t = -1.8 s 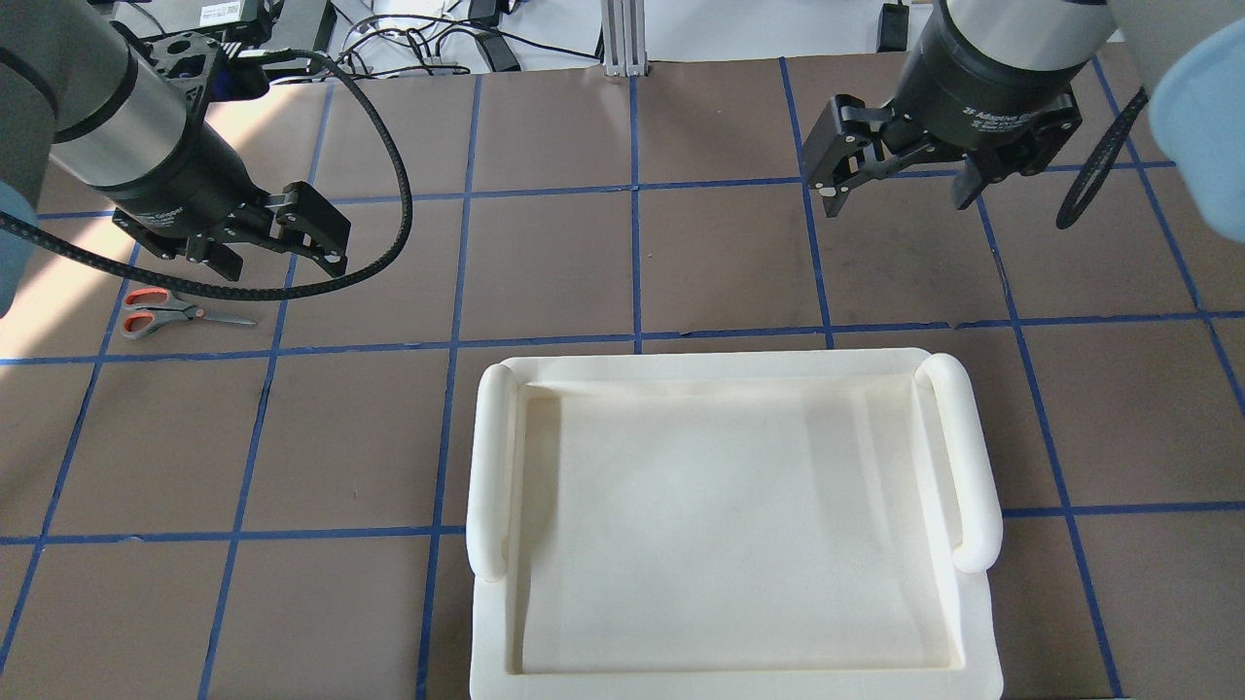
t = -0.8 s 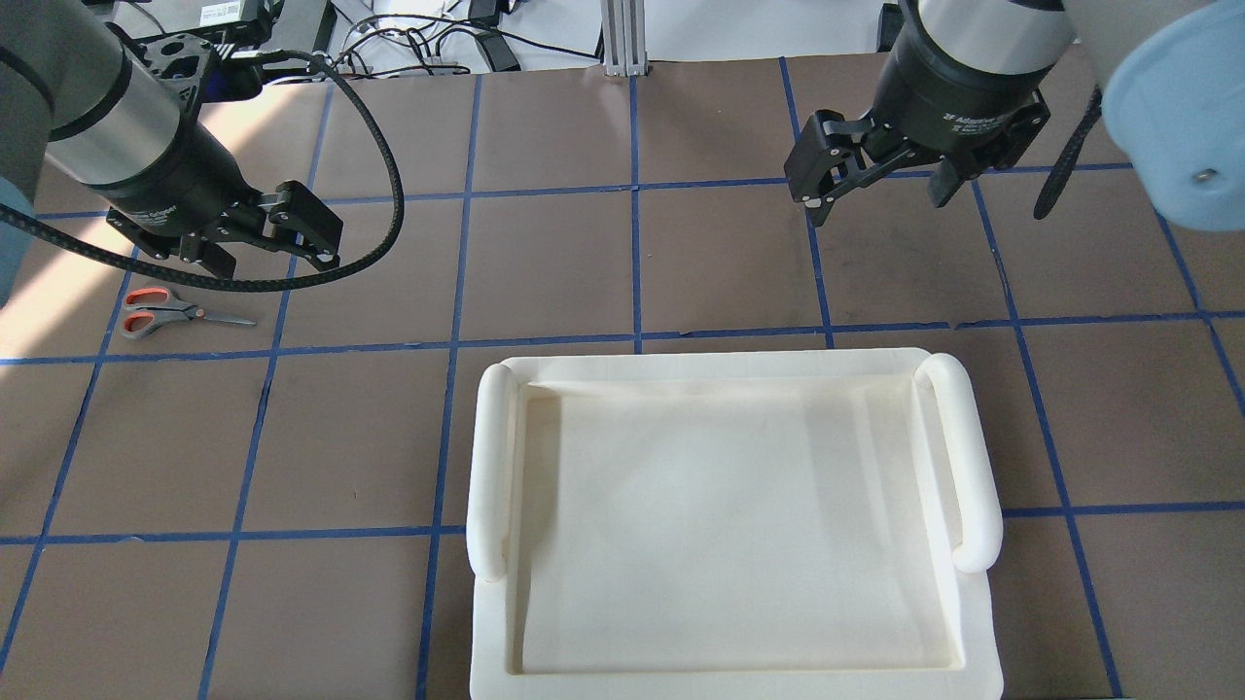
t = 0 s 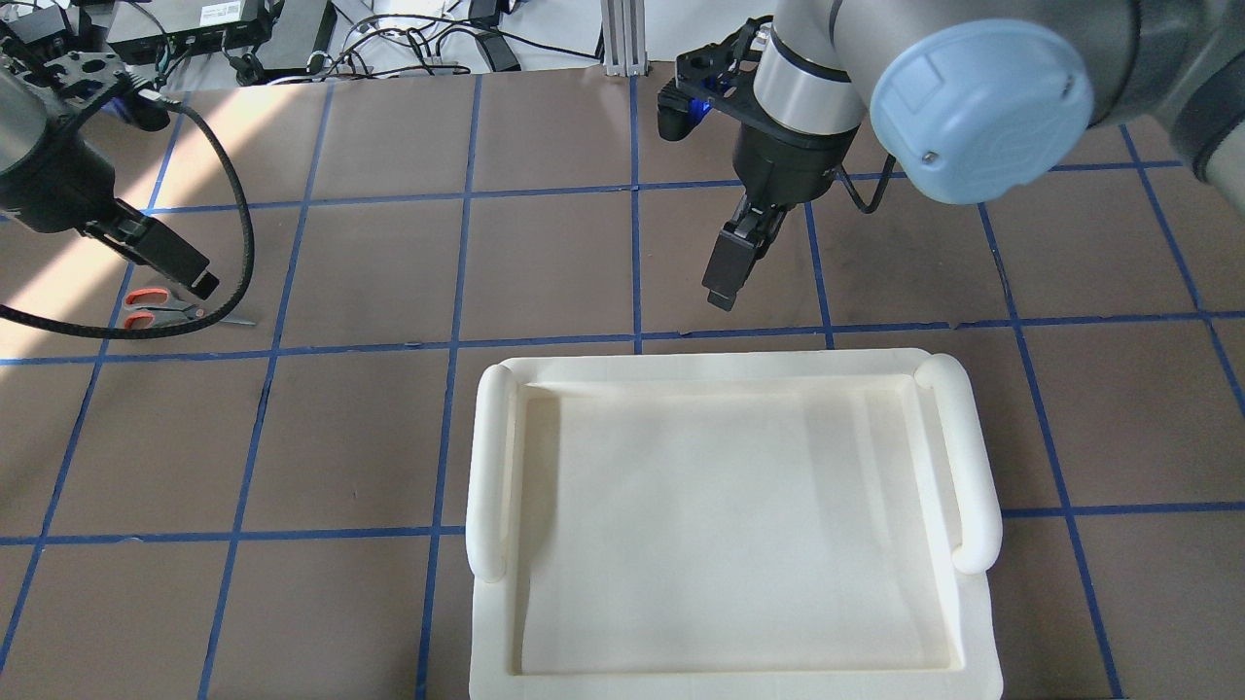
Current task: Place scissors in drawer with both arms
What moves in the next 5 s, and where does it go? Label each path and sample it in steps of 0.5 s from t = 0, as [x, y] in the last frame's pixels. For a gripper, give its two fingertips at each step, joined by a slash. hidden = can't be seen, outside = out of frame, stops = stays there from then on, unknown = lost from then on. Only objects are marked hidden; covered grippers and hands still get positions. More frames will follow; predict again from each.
orange-handled scissors: [179, 313] [179, 313] [179, 313] [179, 313] [179, 313] [179, 313] [179, 313] [179, 313] [164, 300] [158, 273] [183, 242]
robot's left gripper: [143, 255]/[213, 289] [102, 262]/[140, 317] [114, 262]/[117, 326] [136, 272]/[120, 334] [154, 274]/[137, 333] [180, 276]/[162, 334] [196, 290]/[176, 345] [195, 296]/[179, 342] [184, 304]/[176, 326] [167, 264]/[157, 287] [198, 232]/[186, 255]
robot's right gripper: [722, 300]/[764, 238] [708, 345]/[713, 281] [691, 360]/[679, 299] [691, 371]/[678, 311] [692, 377]/[680, 318] [697, 392]/[685, 335] [696, 395]/[685, 345] [691, 384]/[684, 350] [680, 337]/[674, 304] [676, 301]/[670, 269] [677, 280]/[671, 248]

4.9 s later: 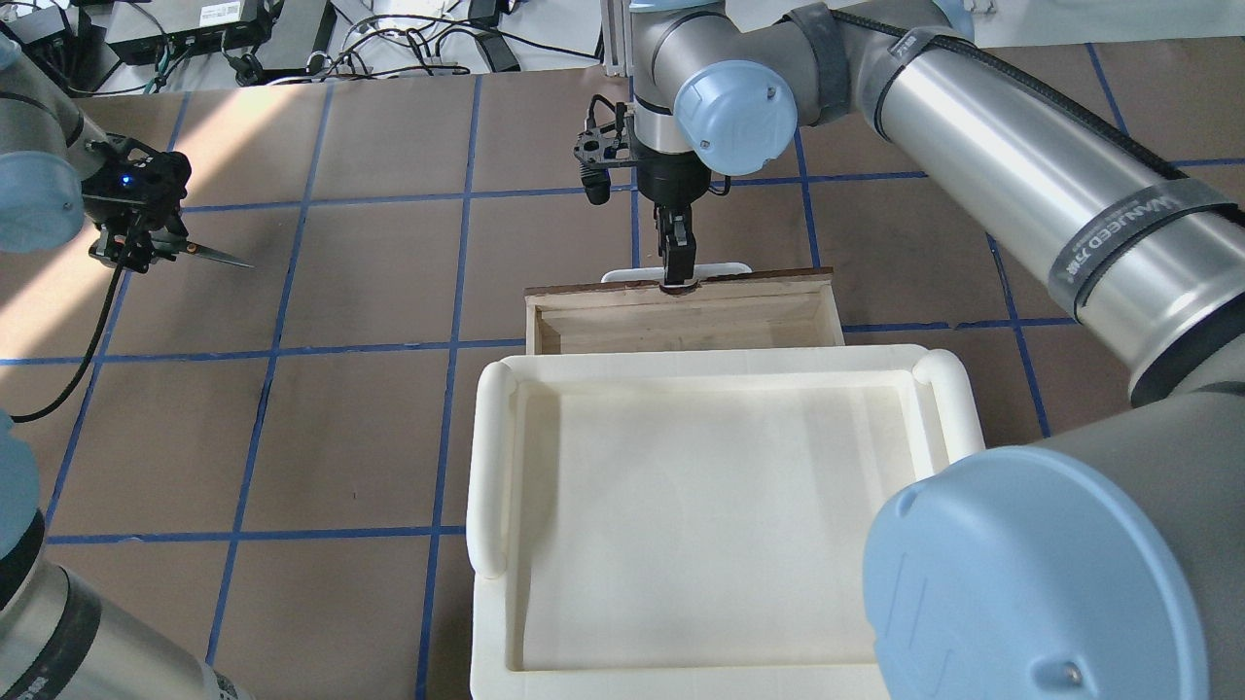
orange-handled scissors: [165, 245] [225, 236] [284, 226] [342, 226] [424, 243] [528, 277] [595, 306] [623, 324] [636, 338] [639, 346] [639, 353]
wooden drawer with white handle: [687, 362] [686, 352] [685, 341] stops
robot's left gripper: [186, 237]/[174, 261] [231, 222]/[219, 246] [298, 214]/[287, 240] [353, 218]/[343, 245] [431, 231]/[425, 259] [538, 267]/[537, 296] [603, 299]/[603, 328] [623, 316]/[622, 345] [635, 331]/[634, 359] [643, 342]/[642, 371] [644, 299]/[647, 368]
robot's right gripper: [676, 285]/[670, 254] [675, 271]/[668, 238] [671, 260]/[664, 224] [675, 235]/[676, 176] [705, 187]/[744, 124] [741, 194]/[825, 144] [780, 181]/[885, 151] [791, 182]/[902, 163] [790, 184]/[902, 166] [790, 183]/[901, 165] [790, 192]/[900, 175]

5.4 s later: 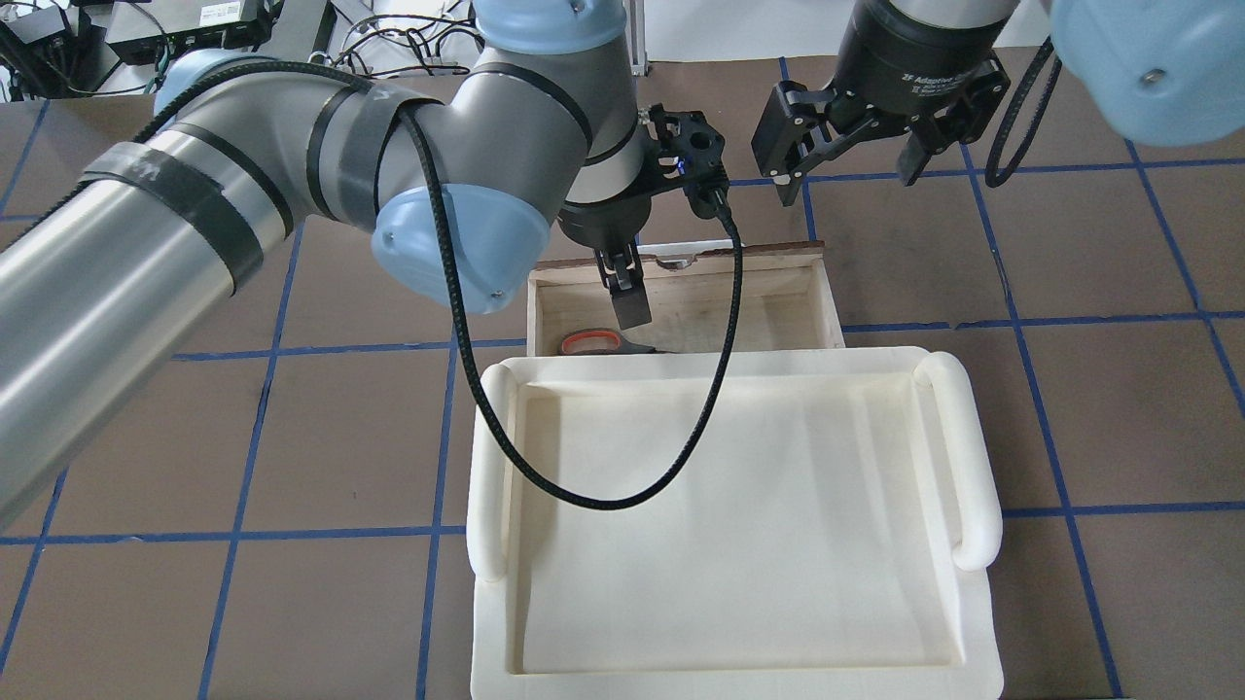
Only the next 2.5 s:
robot's left gripper: [609, 245]/[632, 317] [460, 191]/[525, 243] [326, 201]/[418, 208] [216, 200]/[315, 189] [190, 211]/[295, 204] [231, 222]/[335, 218]

